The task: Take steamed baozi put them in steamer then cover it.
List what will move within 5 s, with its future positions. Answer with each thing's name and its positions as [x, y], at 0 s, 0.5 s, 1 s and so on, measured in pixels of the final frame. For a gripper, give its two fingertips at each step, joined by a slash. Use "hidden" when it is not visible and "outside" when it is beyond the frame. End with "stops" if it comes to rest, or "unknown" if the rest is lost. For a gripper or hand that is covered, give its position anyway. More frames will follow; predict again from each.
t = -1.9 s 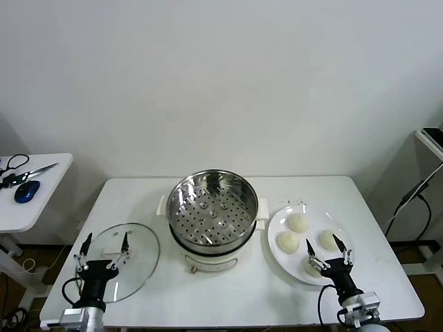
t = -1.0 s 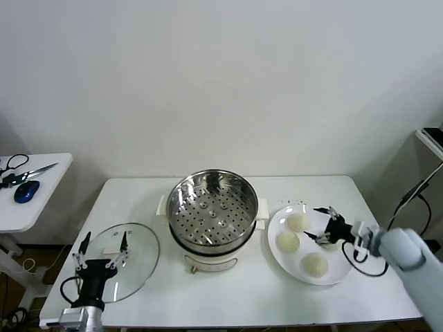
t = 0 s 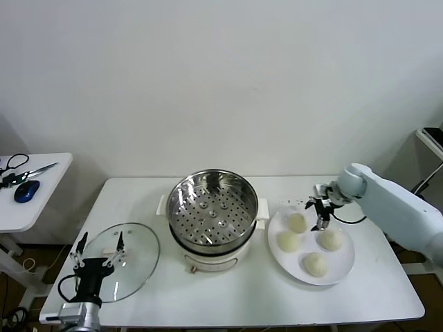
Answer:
white baozi: [298, 223] [298, 223] [298, 221] [296, 204] [271, 178] [235, 169] [216, 186] [214, 195] stops
robot's left gripper: [86, 232]/[121, 231] [85, 232]/[119, 231] [84, 232]/[118, 231] [84, 231]/[118, 230] [85, 232]/[119, 232] [86, 232]/[121, 232] [85, 235]/[120, 235] [85, 238]/[120, 239] stops
robot's right gripper: [304, 212]/[309, 234] [297, 213]/[302, 235] [299, 214]/[304, 232] [292, 195]/[301, 212] [255, 158]/[271, 172] [215, 172]/[236, 178] [205, 191]/[226, 193] [204, 196]/[228, 197] [208, 179]/[233, 185] [257, 163]/[270, 186] [297, 201]/[304, 225]

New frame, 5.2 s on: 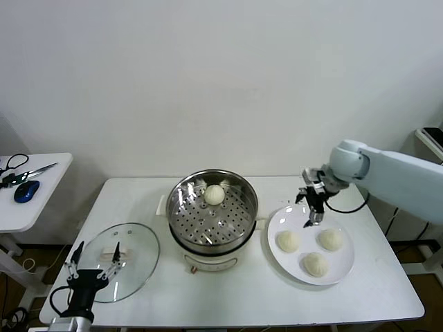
white baozi: [288, 241] [288, 241] [288, 241] [288, 240] [290, 229] [282, 192] [243, 168] [214, 177] [203, 196] [192, 215] [192, 215]
robot's right gripper: [299, 211]/[306, 235] [292, 228]/[298, 251] [288, 232]/[294, 255] [289, 232]/[294, 252] [290, 222]/[295, 241] [284, 173]/[288, 193] [231, 156]/[235, 176] [197, 185]/[202, 205] [194, 202]/[200, 221] [193, 203]/[199, 225] [205, 190]/[212, 213]

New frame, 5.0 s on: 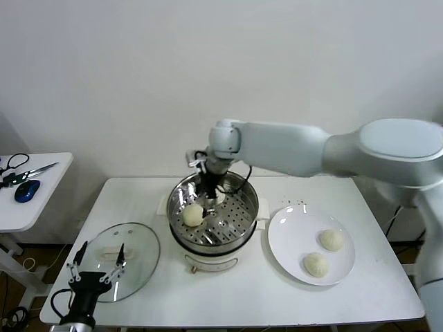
white baozi: [316, 264] [316, 264] [316, 264] [316, 264] [316, 264] [315, 263] [312, 239] [289, 195] [256, 192] [226, 218] [215, 232]
robot's left gripper: [87, 241]/[123, 243] [87, 241]/[123, 243] [88, 240]/[124, 242] [85, 246]/[121, 247] [85, 247]/[120, 249] [86, 247]/[121, 249] [86, 247]/[121, 249] [87, 248]/[122, 249] [86, 248]/[121, 250] stops
robot's right gripper: [205, 190]/[212, 213] [262, 182]/[270, 208] [310, 219]/[320, 245] [316, 246]/[325, 272] [312, 253]/[323, 279] [312, 253]/[321, 275] [307, 231]/[320, 250] [277, 180]/[297, 192] [227, 191]/[250, 194] [208, 223]/[232, 223] [203, 237]/[229, 236]

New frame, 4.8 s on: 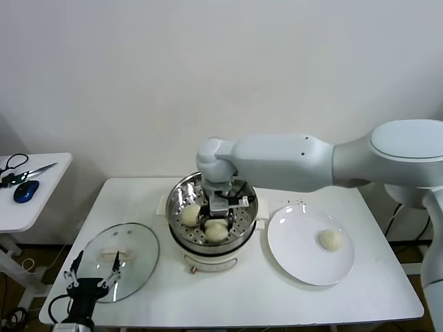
white baozi: [331, 240] [331, 240] [331, 240] [331, 240] [331, 240] [331, 240] [331, 240] [330, 239] [322, 234] [288, 216] [255, 198]
robot's left gripper: [83, 250]/[118, 250] [83, 249]/[118, 249] [85, 247]/[120, 248] [86, 246]/[121, 247] [85, 246]/[121, 247] [83, 250]/[119, 251] [83, 251]/[119, 252] [83, 252]/[118, 253] [83, 252]/[119, 252] [95, 246]/[129, 248] [104, 246]/[137, 250]
robot's right gripper: [206, 234]/[230, 233] [203, 232]/[231, 232] [214, 189]/[239, 200] [279, 177]/[291, 200] [324, 210]/[333, 234] [334, 228]/[342, 251] [330, 230]/[338, 253] [329, 231]/[337, 253] [322, 224]/[329, 243] [292, 179]/[297, 199] [247, 169]/[251, 189]

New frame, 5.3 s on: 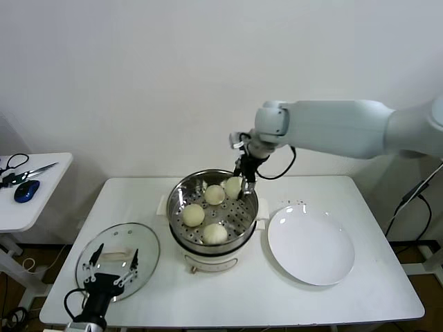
white baozi: [235, 187] [234, 206] [235, 212] stops
robot's left gripper: [103, 243]/[137, 248] [101, 243]/[135, 248] [101, 242]/[134, 246] [96, 243]/[130, 247] [92, 240]/[127, 244] [94, 238]/[128, 244] [98, 238]/[121, 255] [108, 241]/[115, 261] [113, 235]/[117, 253] [113, 228]/[118, 244] [117, 234]/[119, 240]
robot's right gripper: [235, 182]/[239, 202] [235, 199]/[239, 219] [234, 196]/[240, 219] [232, 175]/[237, 199] [242, 156]/[234, 181] [270, 154]/[250, 172] [305, 174]/[282, 184] [322, 194]/[298, 201] [325, 201]/[300, 208] [324, 205]/[300, 213] [324, 206]/[300, 214]

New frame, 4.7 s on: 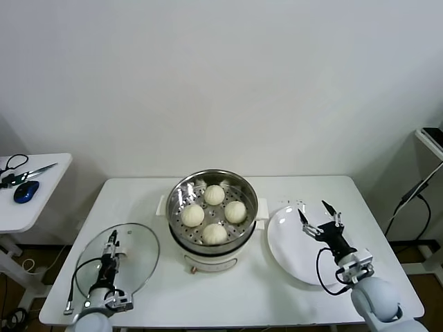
glass lid with white handle: [118, 262] [113, 262] [96, 255] [108, 227] [138, 204] [184, 203] [210, 204] [213, 207] stops
robot's left gripper: [115, 230]/[119, 242] [117, 235]/[117, 237] [99, 226]/[100, 227] [80, 200]/[82, 201] [137, 172]/[138, 174] [183, 171]/[184, 173] [210, 174]/[210, 176] [214, 179]/[214, 181] [214, 178]/[215, 180] [215, 179]/[215, 181] [216, 177]/[217, 185]
robot's right gripper: [323, 205]/[298, 214] [324, 207]/[299, 215] [326, 205]/[301, 213] [327, 203]/[303, 211] [324, 204]/[301, 213] [329, 207]/[306, 215] [334, 209]/[310, 218] stops

